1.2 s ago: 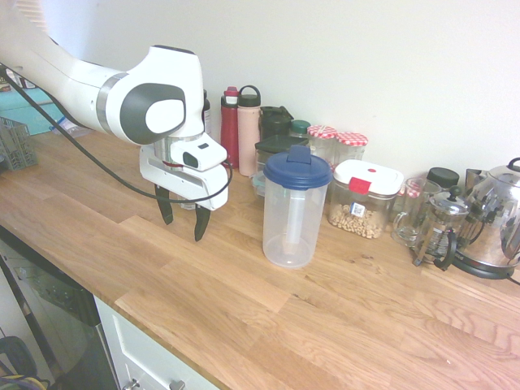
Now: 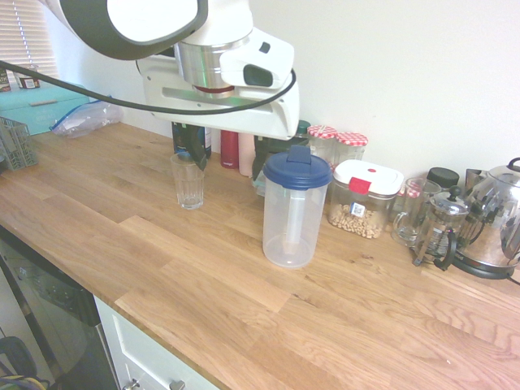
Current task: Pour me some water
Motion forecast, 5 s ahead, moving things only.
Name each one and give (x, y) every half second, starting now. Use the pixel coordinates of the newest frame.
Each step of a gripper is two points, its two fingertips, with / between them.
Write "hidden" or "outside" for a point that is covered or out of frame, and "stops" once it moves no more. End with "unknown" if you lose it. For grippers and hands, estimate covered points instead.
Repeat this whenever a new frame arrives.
clear plastic pitcher with blue lid: (295, 206) (295, 206) (295, 206) (295, 205) (295, 204) (295, 201) (294, 195) (271, 185) (239, 147) (215, 142) (211, 155)
gripper: (257, 171)/(212, 162) (302, 198)/(255, 186) (321, 207)/(278, 199) (317, 201)/(276, 195) (309, 203)/(277, 198) (298, 205)/(282, 202) (294, 205)/(290, 204) (277, 180)/(273, 180) (249, 130)/(245, 131) (222, 115)/(218, 116) (220, 133)/(217, 134)

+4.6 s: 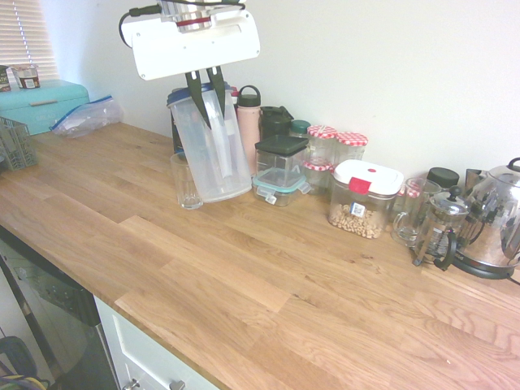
clear plastic pitcher with blue lid: (210, 142) (211, 158) (212, 169) (213, 170) (214, 171) (217, 147) (271, 170) (297, 188) (316, 201) (314, 207) (310, 211)
gripper: (219, 119)/(215, 120) (218, 131)/(215, 133) (216, 142)/(214, 144) (215, 143)/(212, 145) (215, 141)/(213, 143) (221, 122)/(218, 124) (274, 151)/(270, 152) (284, 193)/(280, 192) (295, 200)/(292, 198) (286, 212)/(283, 210) (283, 215)/(280, 213)

